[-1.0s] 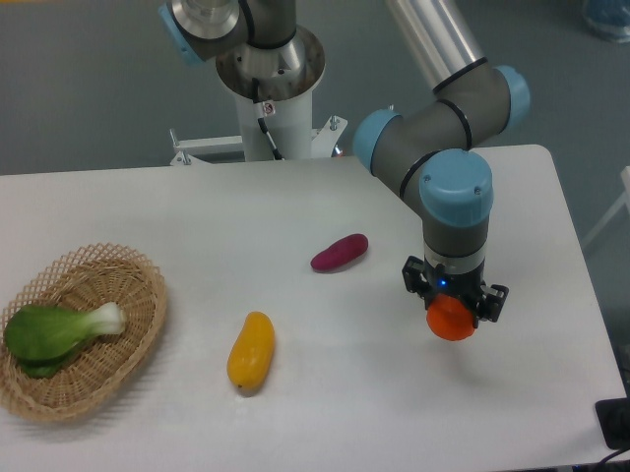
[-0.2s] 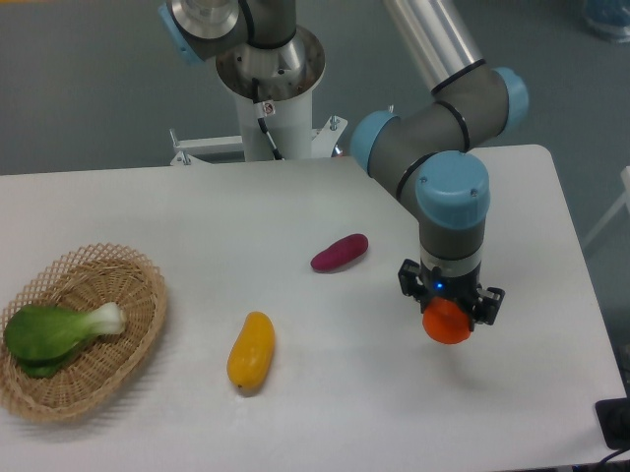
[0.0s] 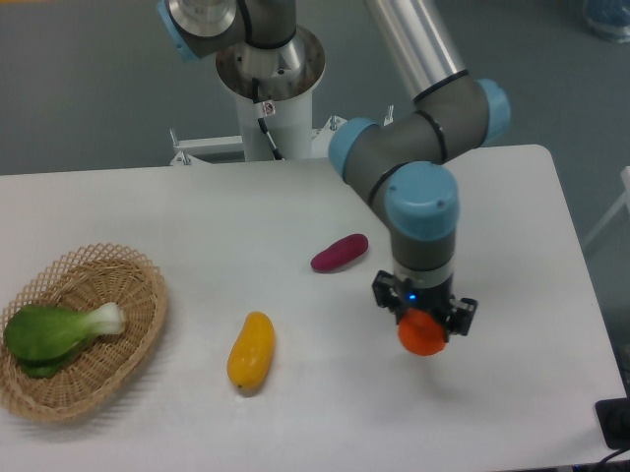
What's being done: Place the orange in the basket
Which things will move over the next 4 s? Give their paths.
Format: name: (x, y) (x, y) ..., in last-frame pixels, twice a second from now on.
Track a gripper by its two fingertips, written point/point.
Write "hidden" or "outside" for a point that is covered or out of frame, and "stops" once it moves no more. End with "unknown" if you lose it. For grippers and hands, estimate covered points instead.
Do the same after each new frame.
orange: (422, 331) (326, 345) (213, 351) (117, 354) (77, 360) (81, 370) stops
gripper: (443, 334)/(407, 322) (341, 349)/(308, 335) (235, 351)/(209, 332) (100, 371)/(80, 347) (74, 372)/(49, 335) (63, 371)/(36, 333) (255, 355)/(205, 333) (342, 334)/(290, 316) (400, 332)/(344, 313)

